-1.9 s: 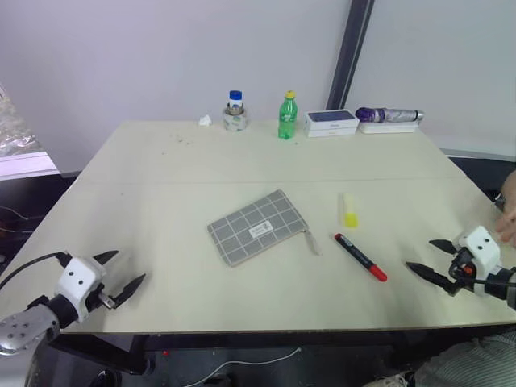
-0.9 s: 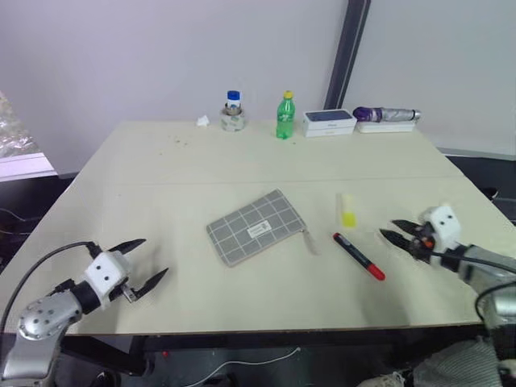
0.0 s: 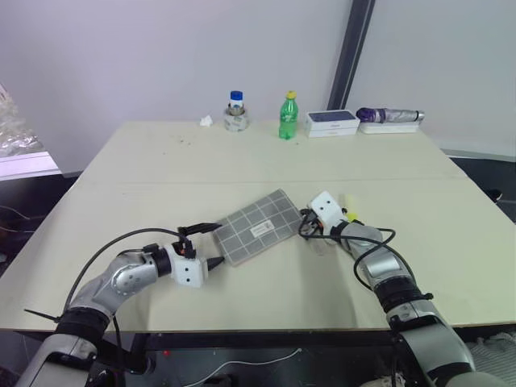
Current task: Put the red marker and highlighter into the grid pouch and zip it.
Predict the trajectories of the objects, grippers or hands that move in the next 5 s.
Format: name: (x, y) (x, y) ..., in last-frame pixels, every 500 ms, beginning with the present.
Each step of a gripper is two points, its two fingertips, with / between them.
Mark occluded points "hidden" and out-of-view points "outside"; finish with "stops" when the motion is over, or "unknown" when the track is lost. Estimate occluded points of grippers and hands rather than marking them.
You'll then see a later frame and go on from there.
gray grid pouch: (258, 228) (258, 229) (259, 230) (256, 230) (253, 225) (252, 223) (251, 223) (251, 223) (257, 222) (257, 220) (254, 217)
left gripper: (223, 225)/(225, 258) (226, 227)/(228, 262) (230, 230)/(231, 265) (239, 238)/(235, 261) (238, 241)/(234, 251) (237, 242)/(234, 248) (236, 241)/(233, 248) (235, 241)/(233, 248) (241, 241)/(238, 248) (242, 238)/(239, 245) (240, 233)/(237, 240)
right gripper: (301, 210)/(302, 227) (300, 210)/(301, 227) (298, 210)/(300, 227) (297, 210)/(298, 225) (297, 205)/(291, 215) (290, 215)/(283, 222) (280, 228)/(275, 233) (271, 241)/(268, 244) (247, 253)/(243, 259) (282, 233)/(273, 263) (340, 207)/(325, 223)

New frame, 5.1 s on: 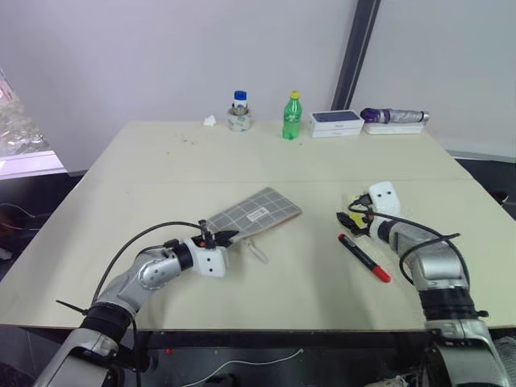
gray grid pouch: (253, 216) (252, 215) (252, 214) (253, 214) (249, 213) (248, 223) (250, 230) (252, 220) (249, 219) (255, 216) (260, 219)
yellow highlighter: (348, 210) (349, 207) (298, 241) (294, 233) (278, 227) (272, 234) (258, 237) (255, 217) hidden hidden hidden
red and black marker: (360, 257) (360, 257) (360, 257) (360, 257) hidden hidden hidden hidden (360, 257) (364, 257) (302, 232)
left gripper: (239, 231)/(236, 239) (239, 231)/(235, 239) (239, 230)/(236, 238) (240, 231)/(237, 239) (248, 239)/(244, 246) (238, 228)/(235, 235) (238, 233)/(235, 240) (221, 223)/(220, 230) (217, 227)/(217, 233) (223, 224)/(223, 231) (231, 228)/(230, 235)
right gripper: (352, 202)/(336, 213) (350, 204)/(344, 216) (309, 240)/(301, 252) (304, 232)/(296, 243) (282, 223)/(275, 235) (276, 229)/(274, 242) (260, 229)/(260, 245) (260, 222)/(258, 259) (354, 231)/(331, 252) (368, 256)/(360, 262) (306, 230)/(299, 239)

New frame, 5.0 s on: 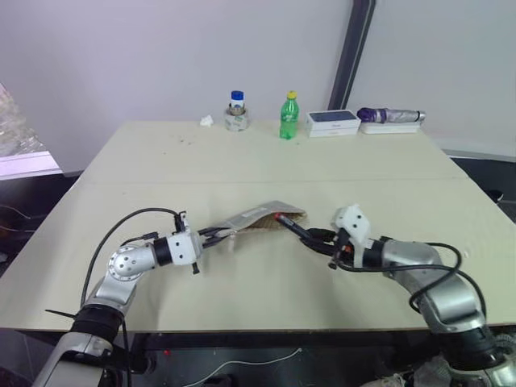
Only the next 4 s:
gray grid pouch: (260, 219) (260, 231) (263, 233) (267, 235) (276, 229) (283, 225) (278, 227) (266, 229) (255, 232)
red and black marker: (302, 232) (284, 235) (267, 242) hidden hidden hidden hidden hidden hidden
left gripper: (231, 228)/(230, 235) (239, 246)/(235, 252) (243, 245)/(240, 252) (247, 245)/(243, 251) (255, 239)/(252, 245) (261, 235)/(258, 242) (255, 238)/(252, 245) (228, 232)/(231, 243) (190, 215)/(208, 237)
right gripper: (306, 230)/(299, 239) (280, 231)/(277, 235) (263, 237)/(261, 245) (262, 238)/(257, 252) (266, 246)/(254, 261) (264, 247)/(244, 260) (287, 248)/(279, 254) (325, 237)/(318, 245) (347, 224)/(331, 242)

